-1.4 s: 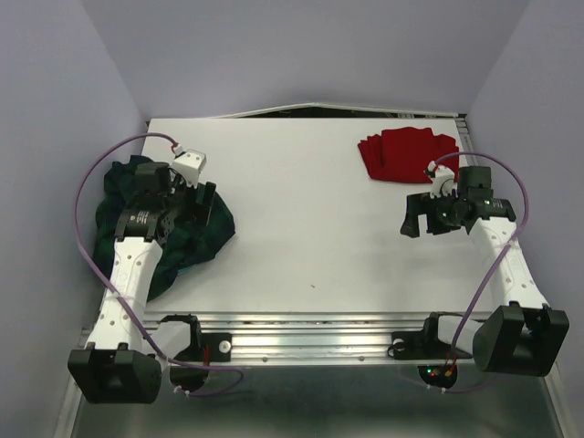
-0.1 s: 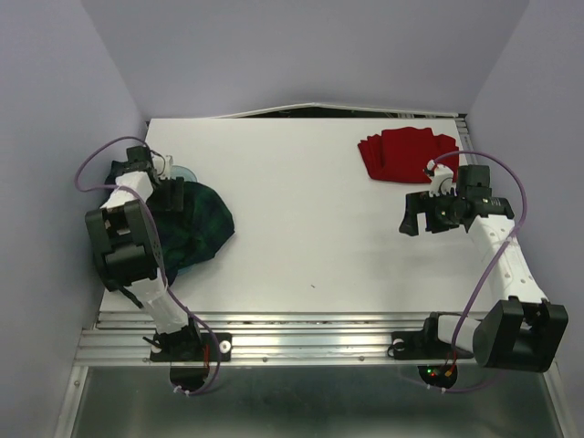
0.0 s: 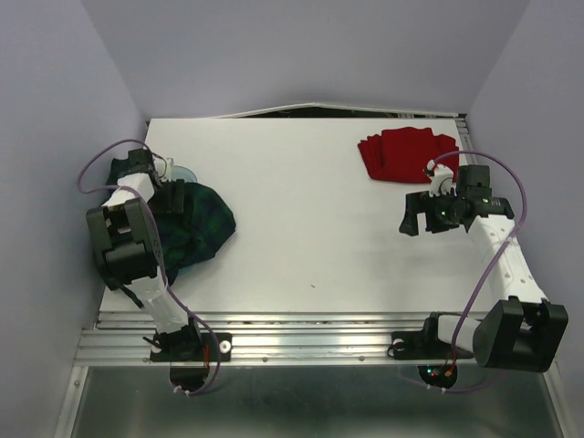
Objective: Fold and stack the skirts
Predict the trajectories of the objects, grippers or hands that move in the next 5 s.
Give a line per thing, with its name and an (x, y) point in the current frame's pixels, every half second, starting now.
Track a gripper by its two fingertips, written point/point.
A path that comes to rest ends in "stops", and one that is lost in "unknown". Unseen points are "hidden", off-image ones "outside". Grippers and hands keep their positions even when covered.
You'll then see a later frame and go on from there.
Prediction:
green plaid skirt: (161, 228) (164, 200) (167, 172) (192, 146) (294, 208) (295, 243) (290, 234) (290, 234) (290, 234) (291, 234) (301, 228)
robot's left gripper: (154, 215)/(180, 215) (165, 209)/(165, 209) (129, 141)/(129, 141) (162, 94)/(163, 94) (307, 191)/(307, 191) (300, 224)/(300, 228) (275, 202)/(278, 230) (302, 197)/(310, 220) (315, 198)/(323, 218) (281, 213)/(290, 235) (237, 182)/(253, 203)
robot's right gripper: (400, 228)/(425, 224) (400, 229)/(425, 224) (398, 225)/(423, 221) (398, 217)/(423, 213) (404, 206)/(431, 202) (402, 217)/(426, 207) (384, 203)/(402, 204) (372, 205)/(386, 208) (362, 200)/(376, 201) (370, 191)/(370, 191) (387, 176)/(387, 176)

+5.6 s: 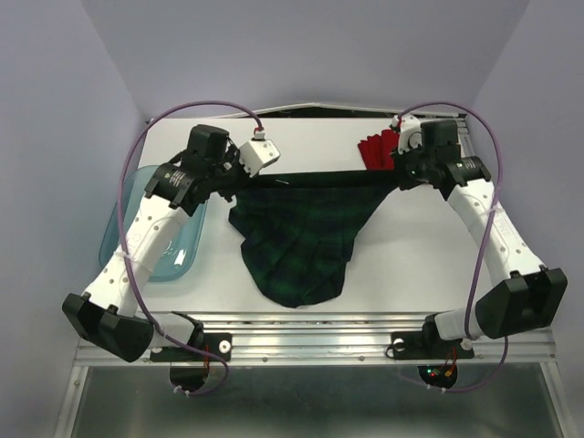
green plaid skirt: (305, 228) (306, 177) (312, 100) (307, 116) (314, 182) (308, 150) (301, 135) (302, 147) (298, 120) (290, 139) (288, 167)
robot's left gripper: (241, 180)/(241, 180) (234, 117)/(234, 117) (231, 45)/(231, 45) (234, 92)/(234, 92) (295, 118)/(295, 118) (223, 85)/(223, 85) (211, 93)/(211, 93) (222, 101)/(222, 101) (214, 29)/(214, 29) (229, 150)/(229, 150) (231, 191)/(231, 191)
robot's right gripper: (397, 178)/(397, 178) (401, 114)/(401, 114) (398, 41)/(398, 41) (396, 64)/(396, 64) (361, 86)/(361, 86) (395, 81)/(395, 81) (407, 72)/(407, 72) (397, 78)/(397, 78) (385, 20)/(385, 20) (358, 138)/(358, 138) (363, 166)/(363, 166)

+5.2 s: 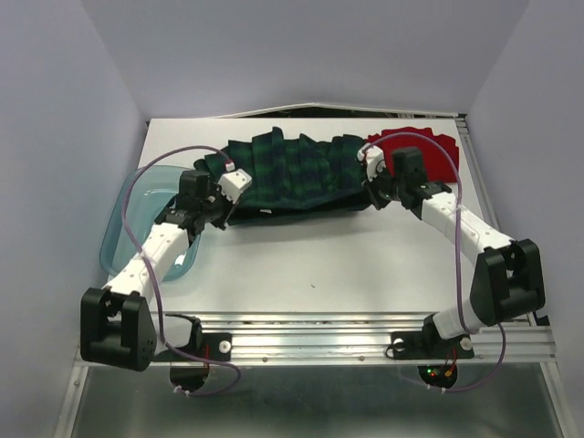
green plaid skirt: (287, 179) (293, 190) (299, 201) (303, 210) (309, 220) (312, 228) (312, 228) (312, 226) (312, 224) (312, 224) (316, 229)
robot's left gripper: (233, 212)/(233, 212) (256, 228)/(264, 244) (267, 213)/(274, 222) (256, 235)/(261, 239) (257, 269)/(259, 274) (276, 244)/(278, 252) (257, 219)/(265, 227) (251, 237)/(252, 238) (242, 245)/(243, 246) (249, 226)/(254, 232) (265, 269)/(266, 275)
robot's right gripper: (364, 196)/(364, 196) (362, 238)/(372, 222) (362, 218)/(371, 207) (365, 238)/(374, 231) (386, 253)/(395, 244) (375, 198)/(388, 189) (360, 177)/(375, 171) (378, 172)/(378, 172) (374, 156)/(390, 151) (352, 164)/(372, 154) (366, 234)/(382, 223)

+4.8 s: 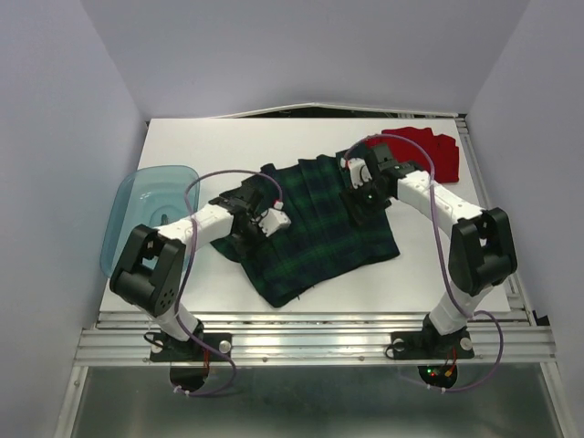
green plaid skirt: (312, 224) (318, 235) (311, 242) (310, 243) (310, 243) (321, 250) (312, 269) (308, 273) (305, 274) stops
robot's left gripper: (249, 253)/(252, 258) (291, 285)/(291, 290) (343, 287)/(342, 295) (298, 221)/(300, 226) (276, 242)/(278, 245) (295, 278)/(296, 281) (313, 261)/(314, 270) (286, 146)/(296, 164) (281, 176)/(288, 191) (268, 188)/(273, 199) (269, 194)/(269, 194)
robot's right gripper: (351, 224)/(367, 214) (373, 236)/(387, 225) (353, 213)/(368, 201) (356, 186)/(363, 181) (381, 214)/(383, 213) (371, 204)/(373, 202) (369, 229)/(372, 226) (356, 234)/(366, 219) (355, 195)/(369, 180) (356, 214)/(362, 205) (360, 211)/(360, 211)

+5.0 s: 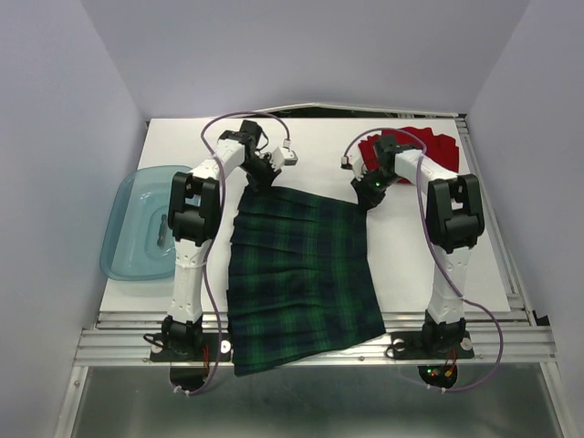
green plaid skirt: (302, 275) (304, 222) (306, 224) (307, 227) (308, 229) stops
robot's left gripper: (269, 193)/(269, 193) (265, 136)/(265, 136) (264, 112)/(264, 112) (265, 167)/(265, 167) (277, 219)/(277, 219) (281, 246)/(287, 258) (308, 212)/(315, 226) (344, 221)/(351, 235) (350, 227)/(356, 239) (347, 229)/(347, 229) (357, 230)/(357, 230)
robot's right gripper: (360, 211)/(360, 211) (363, 159)/(363, 159) (368, 138)/(368, 138) (370, 164)/(370, 164) (375, 201)/(375, 201) (378, 213)/(390, 195) (383, 207)/(398, 202) (379, 230)/(381, 231) (373, 236)/(374, 237) stops

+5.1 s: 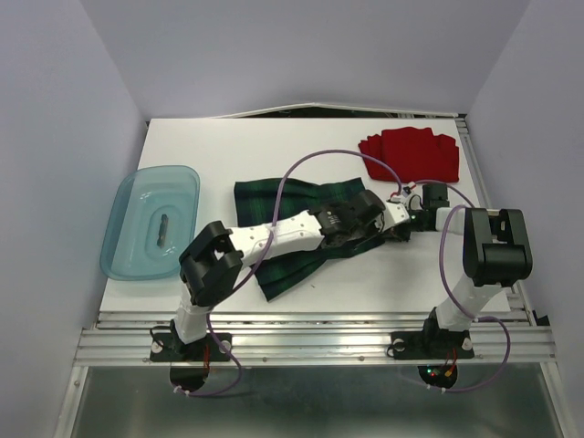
robot's left gripper: (361, 233)/(361, 233) (351, 226)/(359, 241) (342, 230)/(342, 230) (349, 231)/(349, 231) (357, 242)/(357, 242) (353, 251)/(353, 251) (357, 252)/(357, 252) (358, 253)/(358, 253) (357, 253)/(357, 253) (356, 252)/(356, 252) (361, 238)/(363, 243)
robot's right gripper: (372, 235)/(372, 236) (372, 235)/(372, 236) (372, 235)/(372, 236) (371, 236)/(372, 236) (371, 236)/(372, 236) (372, 236)/(373, 236) (381, 222)/(383, 223) (375, 211)/(384, 217) (376, 228)/(379, 230) (379, 241)/(379, 241) (378, 241)/(378, 241)

